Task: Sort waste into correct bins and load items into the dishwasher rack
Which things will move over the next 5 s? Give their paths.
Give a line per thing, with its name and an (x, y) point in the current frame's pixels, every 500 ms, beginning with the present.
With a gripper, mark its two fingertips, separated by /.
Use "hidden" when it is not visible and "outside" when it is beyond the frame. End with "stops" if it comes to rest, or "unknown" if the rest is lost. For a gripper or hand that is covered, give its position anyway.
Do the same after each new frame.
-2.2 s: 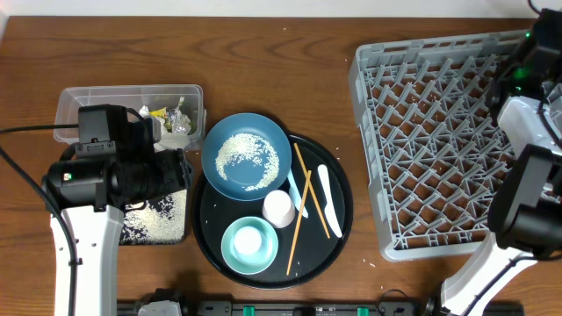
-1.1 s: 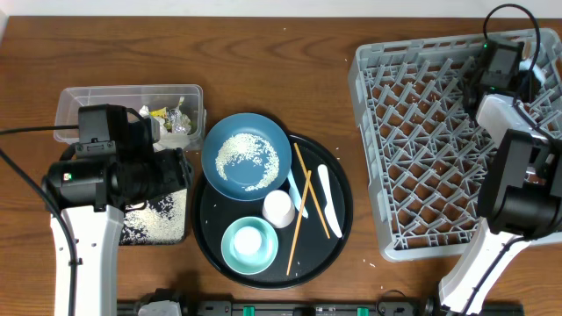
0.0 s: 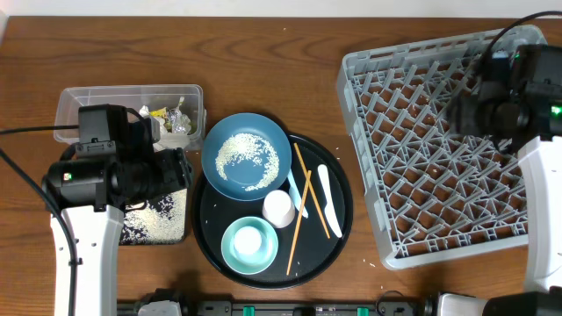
pink cup: (278, 208) (278, 208) (278, 208) (278, 208) (278, 208) (281, 207) (319, 174) (415, 120) (528, 108) (560, 118) (555, 129)
wooden chopstick: (299, 223) (299, 223) (299, 223) (299, 223) (299, 223) (303, 224) (318, 228) stops
robot's left gripper: (159, 181)/(190, 171) (152, 183)/(184, 172) (117, 199)/(149, 180) stops
robot's right gripper: (443, 114)/(475, 113) (332, 165)/(360, 148) (274, 202)/(297, 180) (261, 206)/(288, 191) (265, 210)/(289, 200) (275, 212)/(296, 204) (291, 159)/(316, 152) (425, 102)/(451, 109) (546, 93)/outside outside outside

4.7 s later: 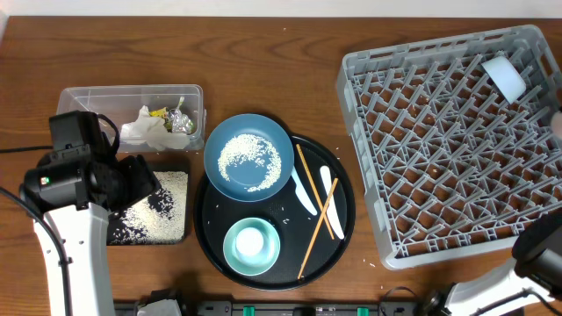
pink cup: (560, 125) (551, 132) (546, 133) stops
light blue cup: (250, 241) (250, 241) (250, 241) (250, 241) (250, 241) (250, 241) (250, 241) hidden hidden hidden (328, 136)
robot's right gripper: outside (558, 116)/outside (549, 104)/outside (540, 90)/outside (400, 117)/(437, 119) (295, 169)/(327, 146) (245, 240)/(267, 205) (239, 253)/(260, 217) (243, 248)/(256, 229) (241, 221)/(256, 203) (325, 126)/(347, 118)

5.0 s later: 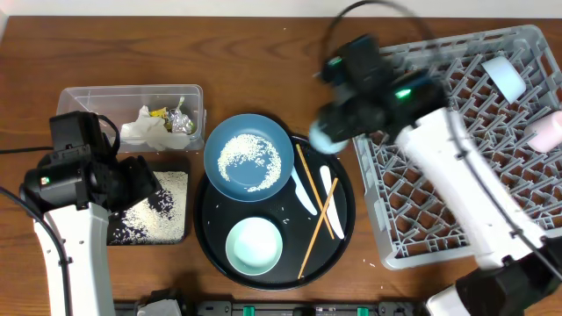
light blue cup: (328, 136) (476, 111) (549, 123) (541, 124) (533, 126) (528, 130) (522, 134) (519, 135) (516, 135) (515, 139) (515, 141)
robot's right gripper: (325, 126)/(347, 118) (480, 95)/(505, 103) (560, 104)/outside (548, 109)/outside (539, 110)/(560, 123) (525, 123)/(546, 136) (528, 118)/(549, 132) (520, 116)/(542, 129) (520, 119)/(542, 131) (519, 123)/(541, 135) (519, 126)/(541, 139)

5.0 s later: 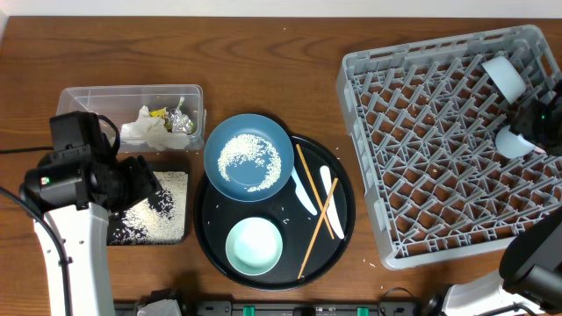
mint green bowl: (254, 247) (254, 247) (254, 247) (254, 247) (254, 247) (254, 247) (260, 247) (303, 144) hidden hidden hidden
robot's right gripper: (519, 126)/(541, 139) (506, 134)/(534, 150) (514, 105)/(553, 127) (404, 119)/(441, 120) (301, 200)/(330, 183) (269, 234)/(290, 219) (278, 234)/(278, 234) (325, 130)/(325, 130) (478, 29)/(478, 29) (505, 31)/(505, 31) (493, 54)/(493, 54)

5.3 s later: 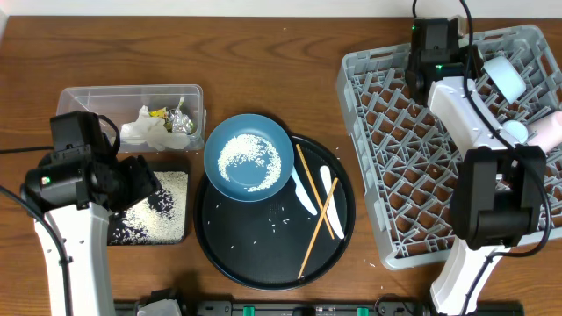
dark blue plate: (249, 157) (249, 157) (249, 157) (249, 157) (249, 157) (249, 157) (249, 157) (249, 157) (246, 159) (233, 163) (210, 165)
wooden chopstick: (318, 228) (318, 228) (318, 228) (318, 228) (318, 228) (318, 228) (318, 228) (318, 228) (317, 226) (315, 220) (314, 214)
wooden chopstick: (315, 191) (315, 191) (315, 191) (315, 191) (315, 191) (315, 191) (315, 191) (315, 191) (314, 190) (310, 185) (306, 179)
light blue plastic knife: (300, 187) (300, 187) (300, 187) (300, 187) (300, 187) (300, 187) (300, 187) (300, 187) (298, 186) (293, 181) (288, 175)
white plastic knife: (332, 203) (332, 203) (332, 203) (332, 203) (332, 203) (332, 203) (332, 203) (332, 203) (330, 201) (326, 195) (323, 188)
robot's left gripper: (118, 201)/(150, 182) (118, 201)/(150, 182) (118, 201)/(150, 182) (118, 201)/(150, 182) (118, 201)/(150, 182) (128, 186)/(159, 168) (222, 141)/(253, 141) (276, 169)/(304, 174) (285, 174)/(288, 175) (277, 181)/(278, 181) (268, 182)/(269, 183)
robot's right gripper: (476, 66)/(480, 65) (442, 89)/(470, 82) (420, 64)/(466, 60) (327, 116)/(362, 100) (280, 146)/(303, 134) (290, 147)/(316, 136) (373, 110)/(411, 108) (419, 119)/(460, 124) stops

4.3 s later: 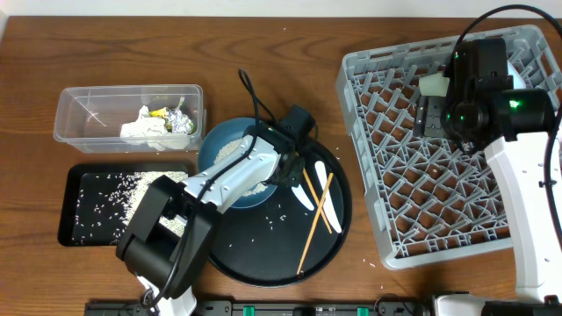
dark blue plate: (241, 162) (219, 164) (197, 166) (179, 166) (168, 166) (156, 165) (148, 162) (144, 159) (145, 175) (145, 174) (143, 168)
wooden chopstick: (315, 223) (314, 217) (313, 210) stops
wooden chopstick: (312, 187) (307, 181) (303, 175) stops
light blue plastic knife: (295, 183) (290, 177) (286, 171) (283, 168) stops
white plastic knife: (328, 197) (324, 190) (321, 183) (320, 179) stops
robot's left gripper: (280, 177)/(281, 177) (272, 182)/(273, 182) (255, 178)/(256, 178) (211, 163)/(212, 163) (191, 157)/(192, 157) (164, 148)/(165, 148) (144, 148)/(144, 147) (132, 145)/(131, 144) (135, 157)/(135, 156) (132, 149)/(132, 148) (132, 151)/(132, 150)

